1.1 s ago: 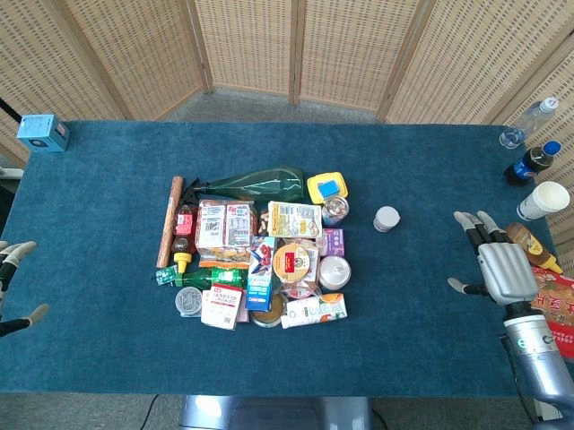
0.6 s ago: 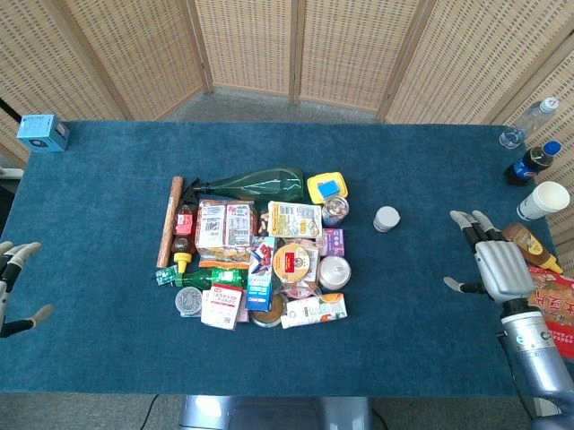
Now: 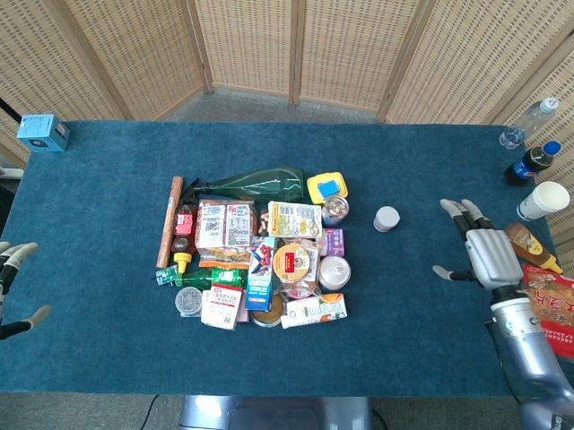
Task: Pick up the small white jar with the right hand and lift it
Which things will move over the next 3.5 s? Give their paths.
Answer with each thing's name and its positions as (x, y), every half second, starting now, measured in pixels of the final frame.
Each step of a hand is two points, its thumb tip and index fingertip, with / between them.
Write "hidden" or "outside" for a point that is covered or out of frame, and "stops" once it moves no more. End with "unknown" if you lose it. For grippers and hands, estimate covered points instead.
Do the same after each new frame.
small white jar: (387, 219) (387, 219) (387, 219) (387, 219) (387, 219) (387, 219) (400, 214) (410, 199)
left robot hand: (49, 307)/(37, 245) (55, 308)/(43, 245) (51, 308)/(40, 245) (47, 310)/(33, 246) (39, 312)/(23, 248) (35, 312)/(17, 248) (36, 312)/(19, 248) (39, 312)/(24, 249)
right robot hand: (434, 268)/(442, 202) (407, 256)/(407, 193) (389, 245)/(384, 186) (387, 236)/(383, 180) (387, 235)/(384, 181) (382, 230)/(384, 200) (394, 224)/(400, 201) (404, 211)/(411, 186)

